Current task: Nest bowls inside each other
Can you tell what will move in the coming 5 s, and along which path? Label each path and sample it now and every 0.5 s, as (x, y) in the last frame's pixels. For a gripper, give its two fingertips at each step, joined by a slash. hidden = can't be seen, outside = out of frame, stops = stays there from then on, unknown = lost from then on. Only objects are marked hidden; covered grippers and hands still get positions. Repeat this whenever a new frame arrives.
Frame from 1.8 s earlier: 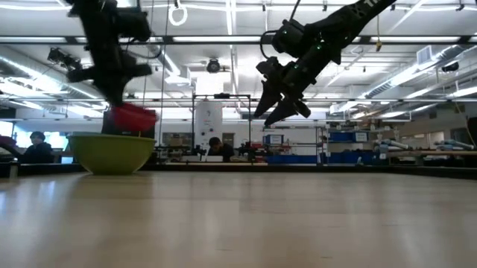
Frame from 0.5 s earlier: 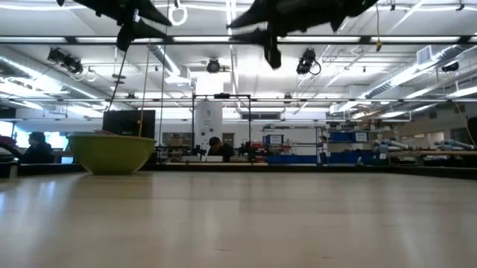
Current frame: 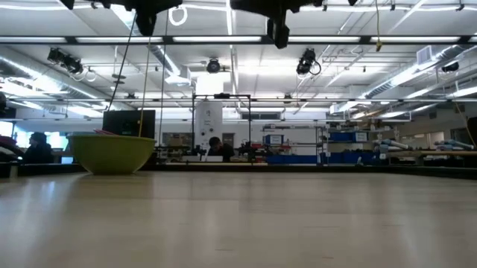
robot's left gripper: (182, 1)/outside outside (165, 17)/(165, 16) (156, 33)/(156, 33) (148, 37)/(148, 36) (147, 48)/(146, 47) (142, 49)/(141, 48) (146, 59)/(146, 59) (144, 58)/(143, 57) (143, 55)/(143, 55) (144, 61)/(143, 61)
robot's right gripper: (232, 5)/(232, 8) outside outside outside (393, 12)/(393, 12) (389, 27)/(388, 27) (384, 33)/(384, 33) (383, 32)/(383, 32) (382, 34)/(382, 34) (377, 47)/(377, 47) (376, 57)/(376, 57)

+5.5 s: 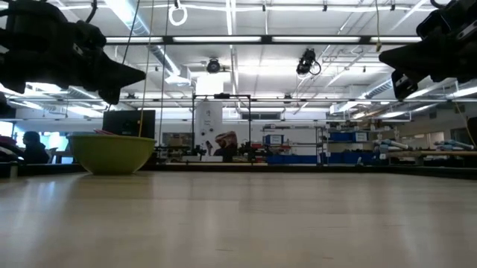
robot's left gripper: (144, 75)/(144, 75) (143, 66)/(142, 65) stops

